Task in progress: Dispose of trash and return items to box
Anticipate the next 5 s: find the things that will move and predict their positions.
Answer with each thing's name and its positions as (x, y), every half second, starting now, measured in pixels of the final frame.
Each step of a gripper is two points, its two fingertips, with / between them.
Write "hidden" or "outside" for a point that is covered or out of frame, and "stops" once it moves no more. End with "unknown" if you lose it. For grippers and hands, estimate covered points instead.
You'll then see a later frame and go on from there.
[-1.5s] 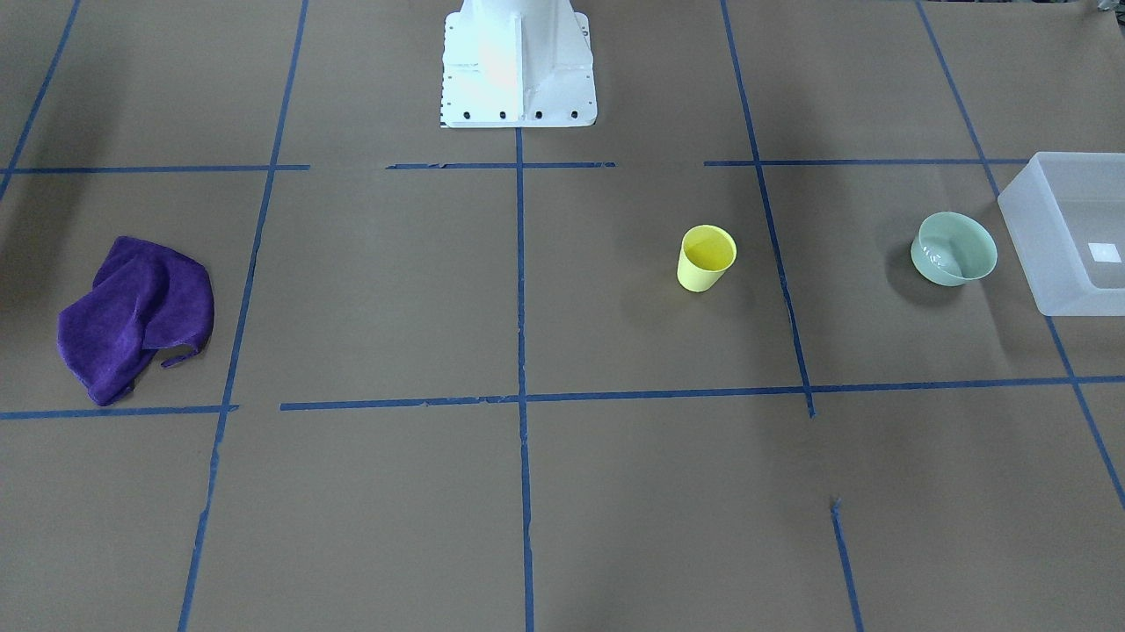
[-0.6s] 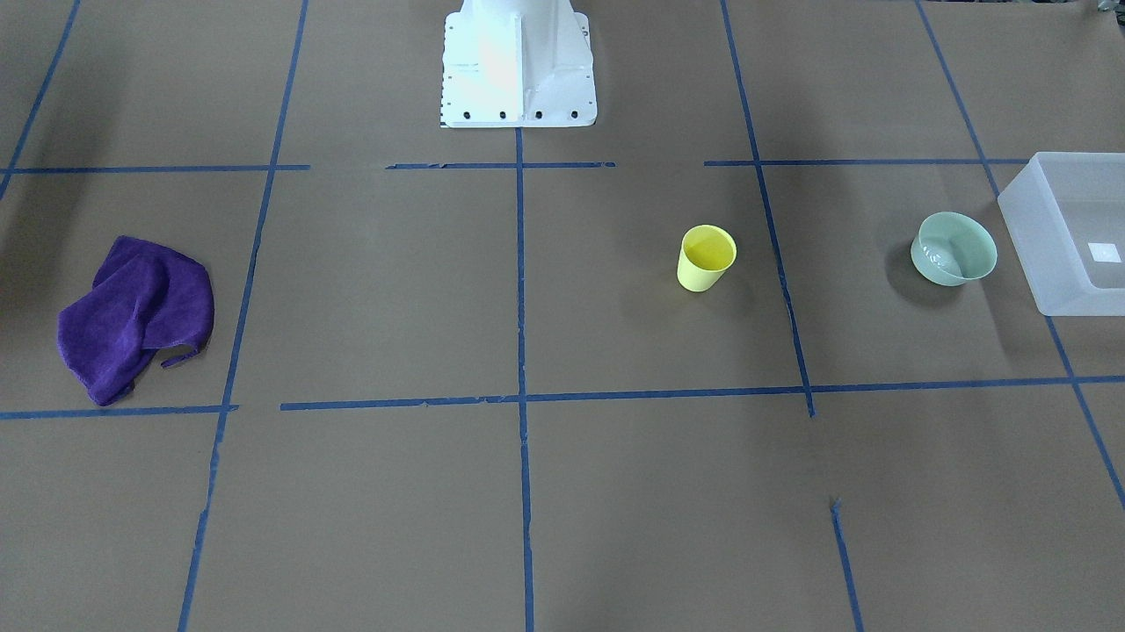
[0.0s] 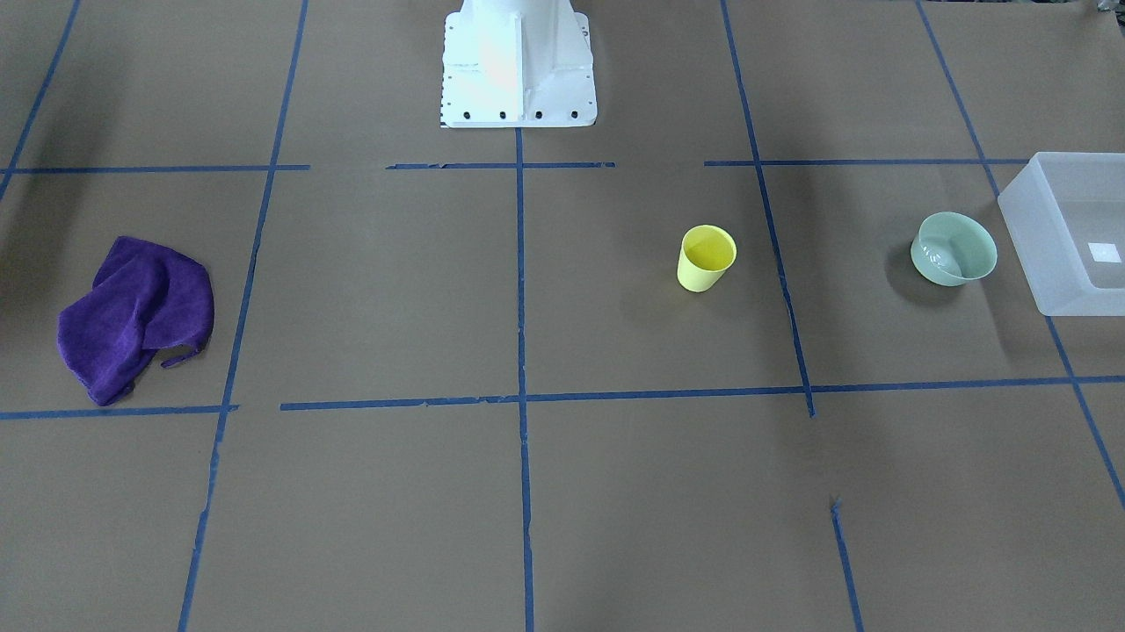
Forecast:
yellow cup: (705, 258) (705, 258) (705, 258) (705, 258) (705, 258) (779, 256) (865, 253) (950, 250) hidden hidden (1099, 221)
robot's left gripper: outside outside/(1092, 234) (964, 254)/(904, 230) (834, 233)/(781, 227) (755, 250)/(716, 254) (731, 252)/(710, 255) (755, 253)/(753, 253) (960, 259)/(957, 258) outside outside outside

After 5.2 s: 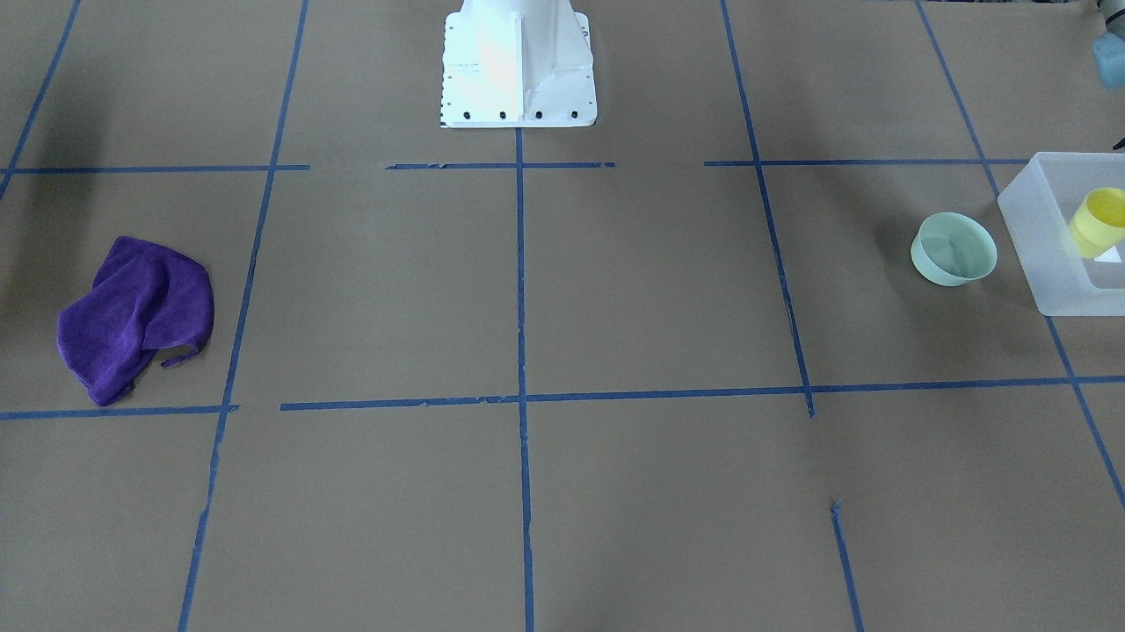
purple cloth: (134, 314) (134, 314) (134, 314) (134, 314) (134, 314) (134, 315) (134, 316) (130, 319) (97, 332) hidden hidden
robot's left gripper: outside (1104, 212)/(1102, 211) (1116, 214)/(1090, 202) outside/(1091, 199) outside outside stops
robot's right gripper: outside outside outside outside (66, 238)/outside (150, 257)/(81, 269) (164, 268)/(110, 277) (145, 276)/(134, 278) (65, 287)/(62, 287) outside outside

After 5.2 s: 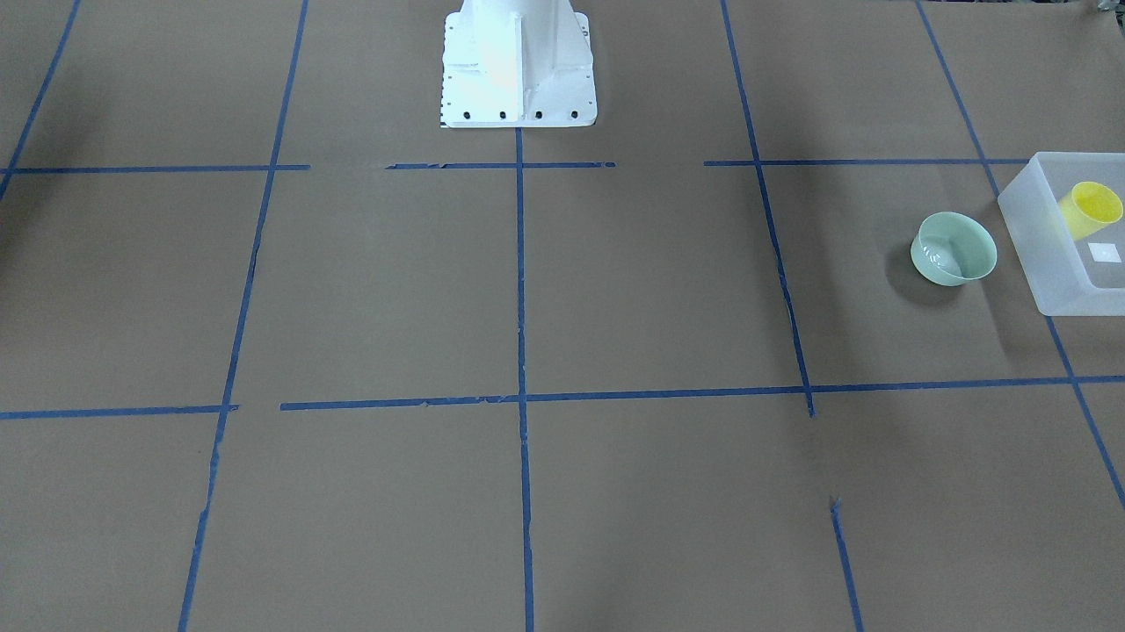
pale green bowl: (953, 249) (953, 249) (953, 249) (953, 249) (951, 249) (949, 248) (948, 243) (951, 221) (977, 212) (1065, 236) (1121, 253)
robot's left gripper: outside outside outside/(1074, 204) (1035, 232)/(982, 216) (1016, 250)/(977, 242) (1000, 262)/(965, 254) (979, 266)/(962, 262) (945, 237)/(944, 236) (1022, 224)/(1021, 223) outside outside

